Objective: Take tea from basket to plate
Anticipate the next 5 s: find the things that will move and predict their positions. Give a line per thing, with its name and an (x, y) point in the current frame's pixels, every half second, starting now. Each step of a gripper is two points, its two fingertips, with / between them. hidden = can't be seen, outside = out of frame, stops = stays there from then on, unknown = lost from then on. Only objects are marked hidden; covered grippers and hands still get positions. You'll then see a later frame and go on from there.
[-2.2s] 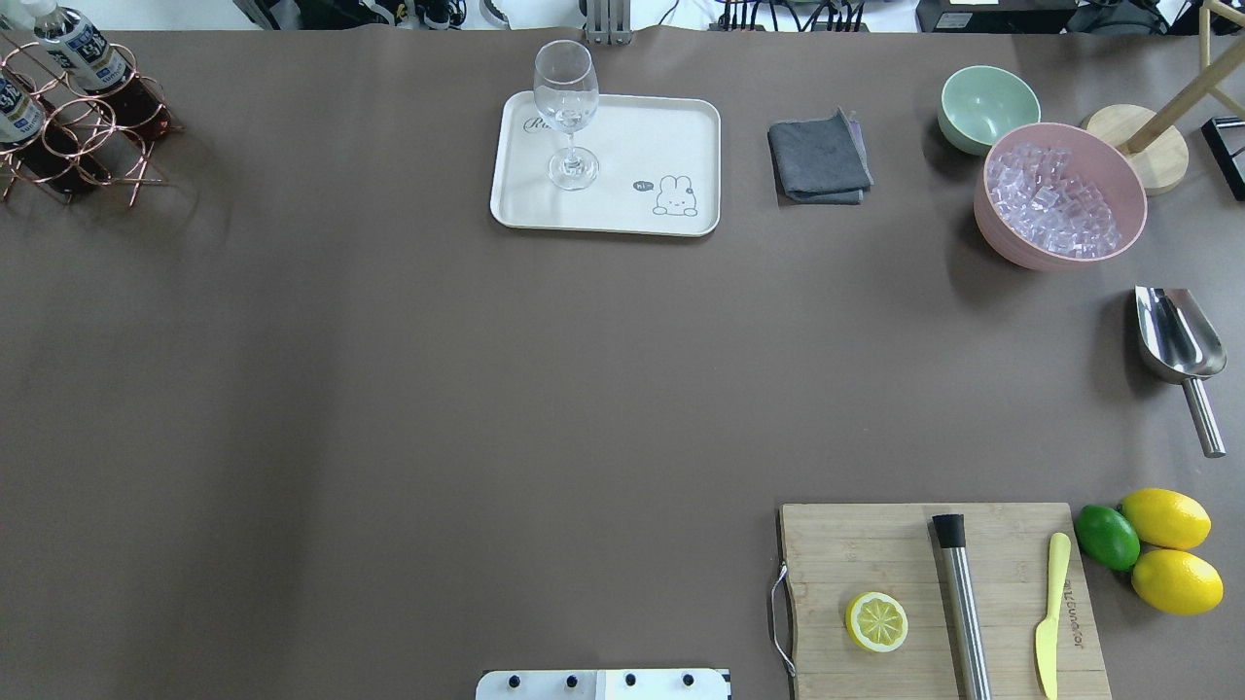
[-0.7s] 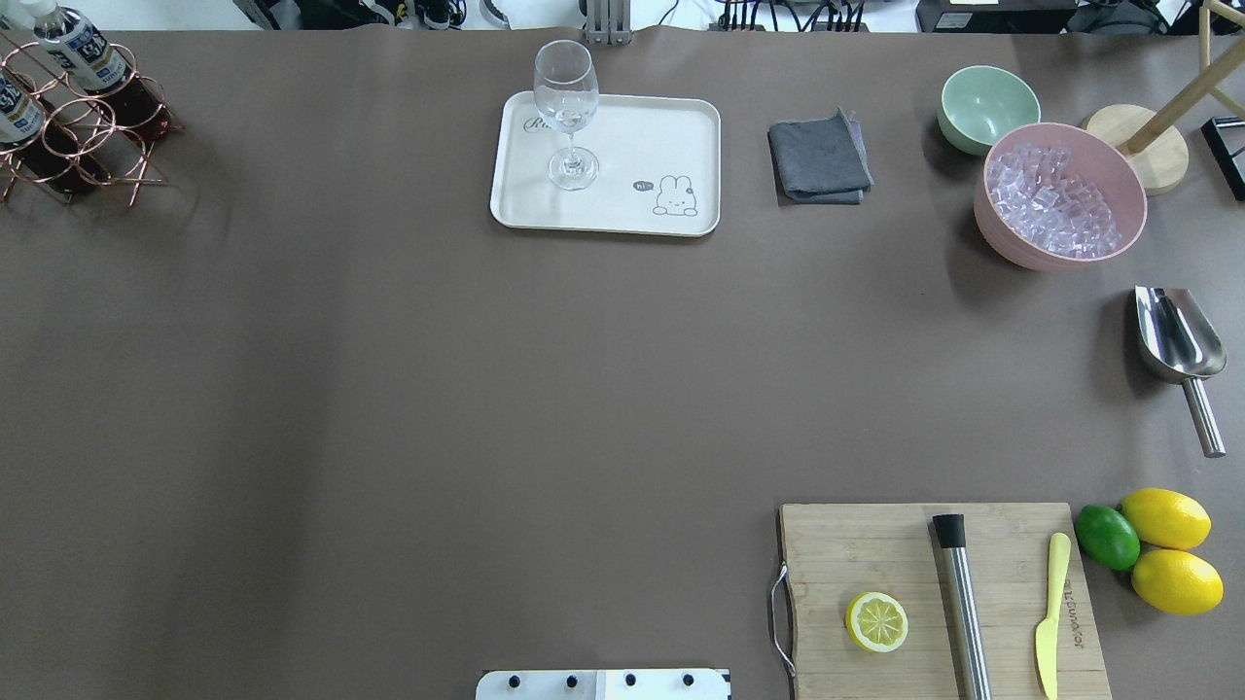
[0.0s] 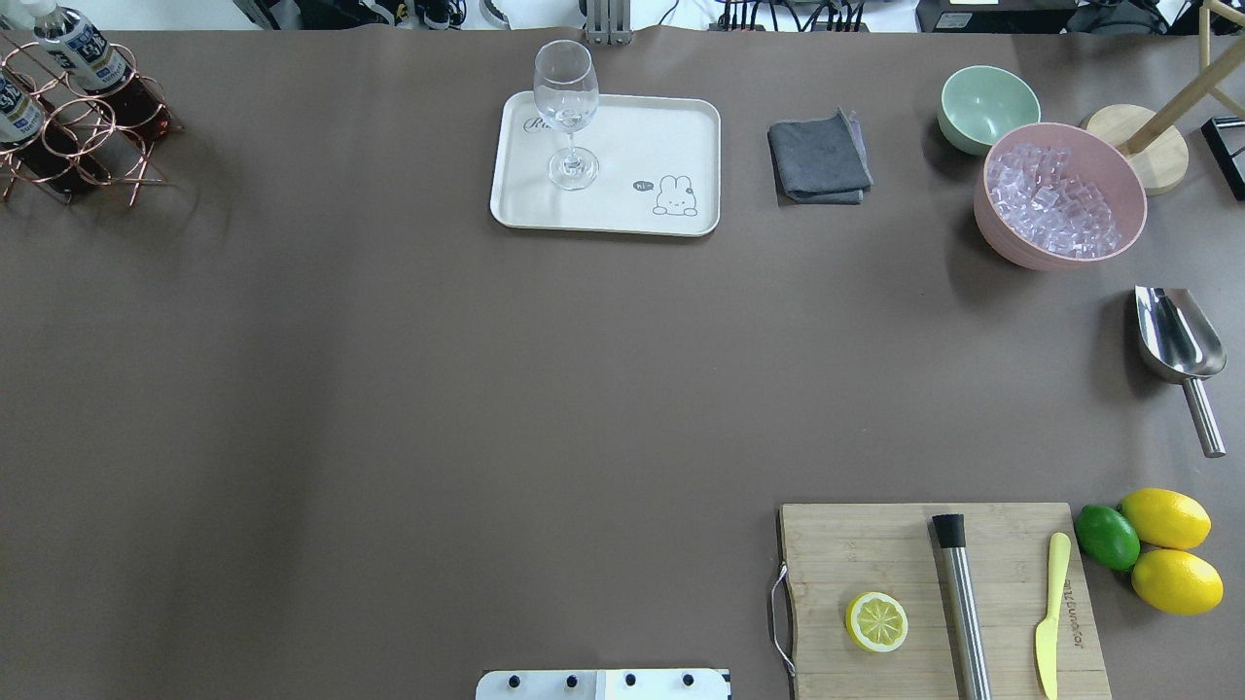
copper wire basket: (68, 121) (68, 121) (68, 121) (68, 121) (68, 121) (68, 121) (68, 121) (65, 120) (60, 110) (117, 142) (350, 216)
tea bottle with white cap: (99, 72) (99, 72) (99, 72) (99, 72) (99, 72) (99, 72) (99, 72) (94, 71) (86, 59) (184, 93) (431, 165)
tea bottle with white cap: (29, 132) (29, 132) (29, 132) (29, 132) (29, 132) (29, 132) (29, 132) (25, 134) (15, 129) (89, 151) (338, 233)
tea bottle with white cap: hidden hidden hidden hidden hidden hidden hidden hidden hidden (64, 101) (270, 156)
robot's left gripper: outside outside outside outside outside outside outside outside outside outside (250, 69)/(251, 43)
robot's right gripper: outside outside (1146, 270)/(1181, 233) (1094, 243)/(1119, 185) (996, 226)/(1026, 166) (892, 278)/(914, 214) (759, 303)/(775, 223) (695, 319)/(707, 237) (685, 328)/(694, 244) stops

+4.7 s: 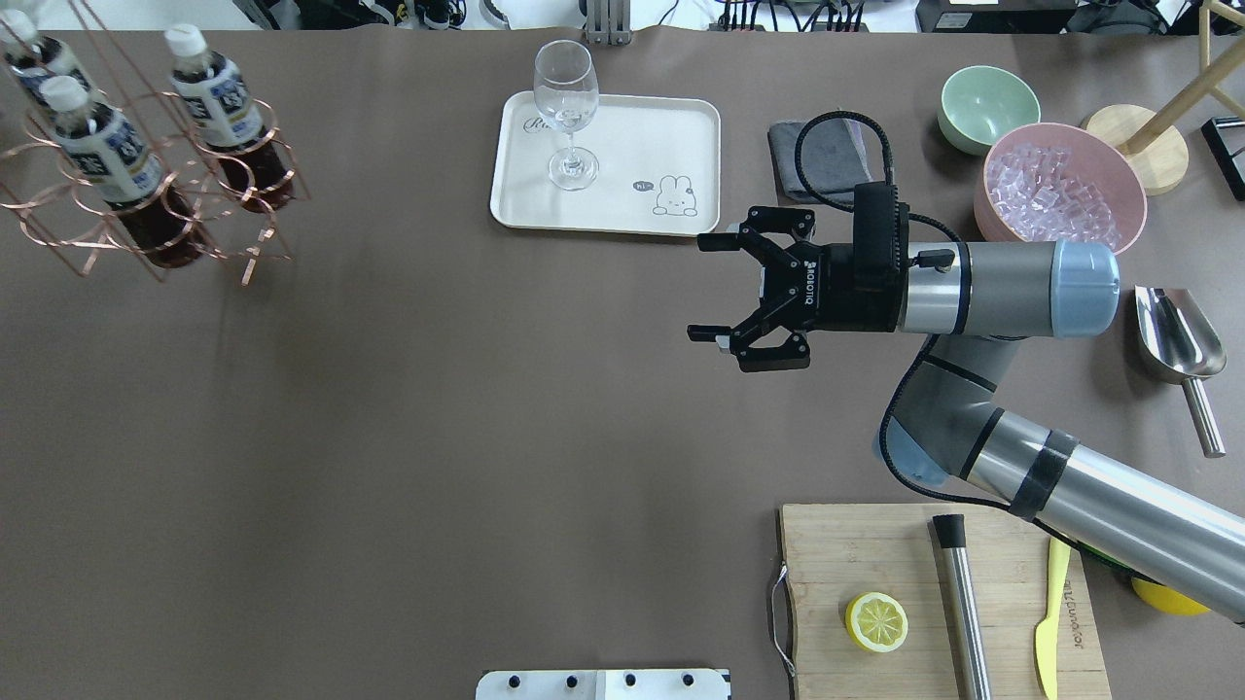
copper wire basket: (144, 167) (442, 238) (561, 325) (597, 368) (588, 371) stops
tea bottle with white cap: (231, 121) (521, 184) (631, 269) (665, 313) (657, 316) (657, 315) (657, 315) (657, 315) (657, 314) (657, 296) (656, 278)
tea bottle with white cap: (126, 175) (434, 258) (557, 350) (596, 396) stops
tea bottle with white cap: (64, 101) (362, 181) (476, 279) (511, 330) (502, 336) stops
robot's left gripper: outside (347, 105)/(348, 79) (537, 217)/(536, 191) (578, 287)/(575, 263) (588, 306)/(585, 282) (589, 306)/(586, 282) (586, 305)/(583, 281) stops
robot's right gripper: (687, 328)/(696, 245) (694, 331)/(703, 248) (696, 332)/(706, 248) (698, 331)/(707, 248) (697, 330)/(707, 247) (693, 313)/(708, 231) (660, 283)/(684, 206) (647, 298)/(670, 223) (640, 309)/(662, 237) (634, 288)/(643, 259) (635, 256)/(645, 227)

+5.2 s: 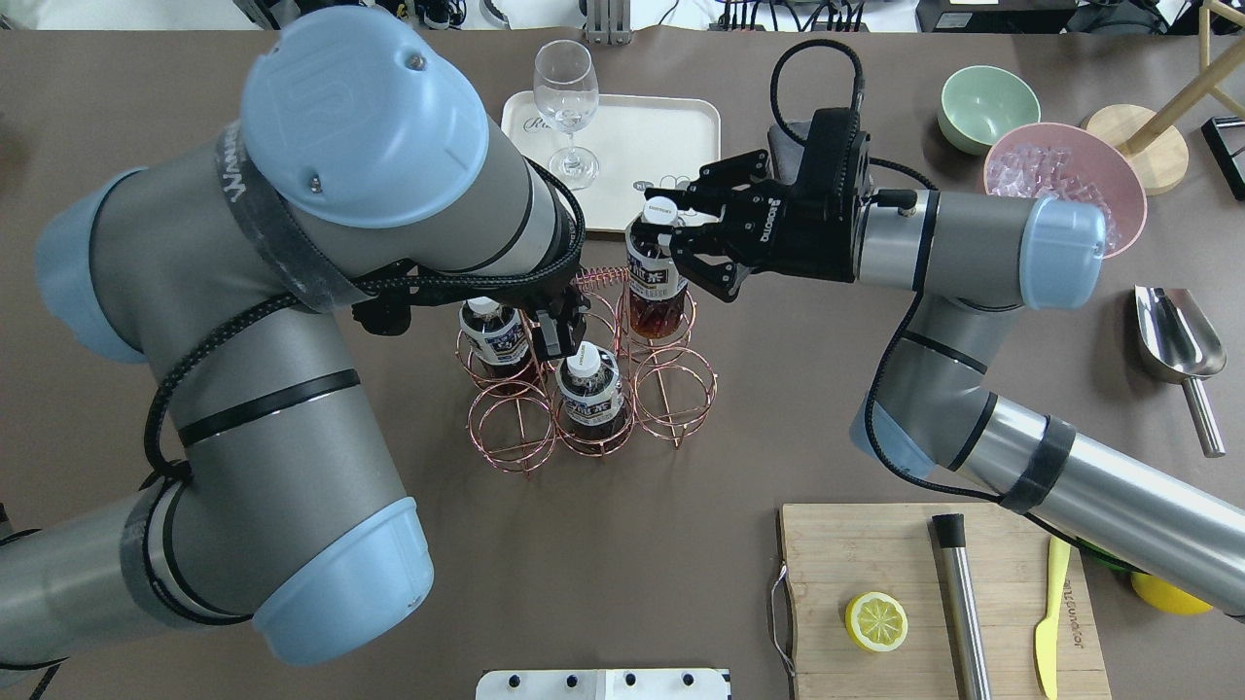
copper wire basket: (588, 371) (586, 363) (577, 319) (411, 254) (212, 172) (120, 134) (88, 125) stops
tea bottle with white cap: (656, 270) (674, 180) (742, 101) (757, 53) (706, 67) (682, 104) (671, 143) stops
tea bottle with white cap: (591, 395) (588, 385) (570, 344) (405, 281) (190, 190) (91, 147) (38, 133) stops
tea bottle with white cap: (498, 342) (494, 331) (486, 277) (327, 203) (133, 116) (41, 82) (7, 82) stops
robot's left gripper: (578, 302)/(574, 277) (575, 297)/(571, 273) (517, 233)/(514, 207) (346, 143)/(347, 117) (77, 35)/(82, 11) outside outside outside outside outside outside
robot's right gripper: (634, 229)/(645, 200) (646, 118)/(661, 87) (726, 15)/outside outside outside (658, 54)/(679, 37) (658, 91)/(678, 75) (656, 92)/(677, 75) (650, 101)/(699, 60) (685, 77)/(734, 26) (755, 104)/(798, 63)

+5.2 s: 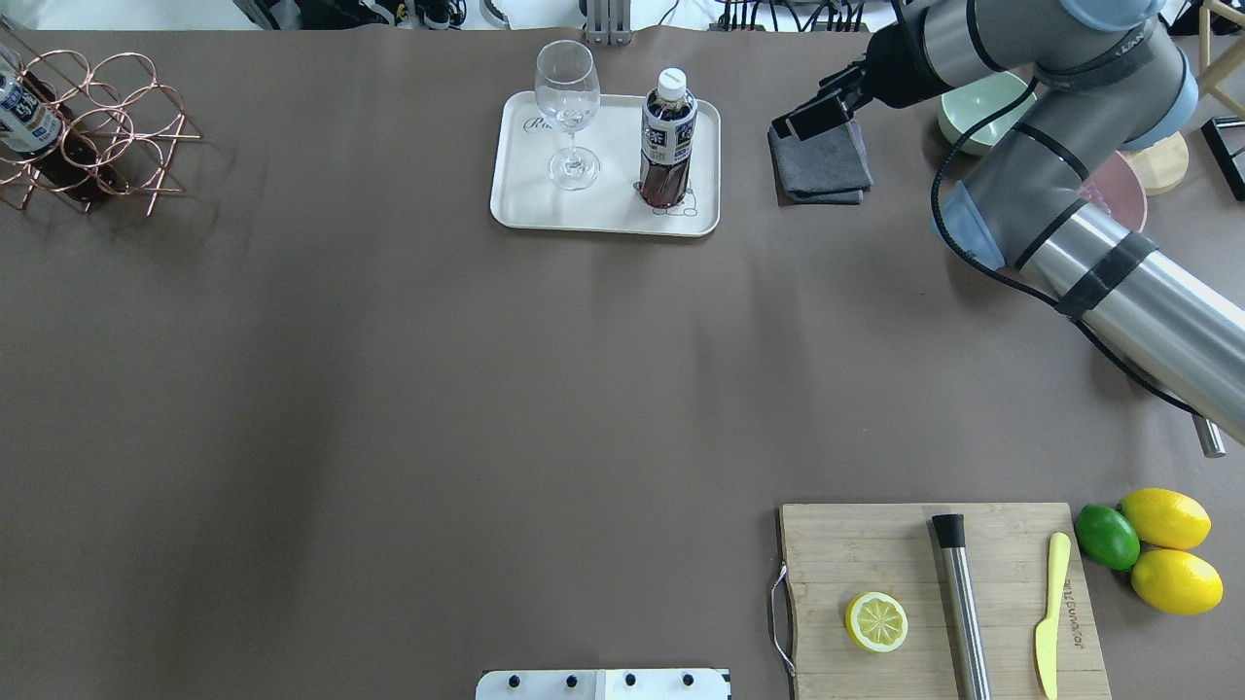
robot's right gripper: (777, 129)/(820, 92) (885, 176)/(932, 155) (1048, 171)/(1110, 176) (1110, 193)/(1183, 213) (1204, 281)/outside outside outside outside outside outside outside

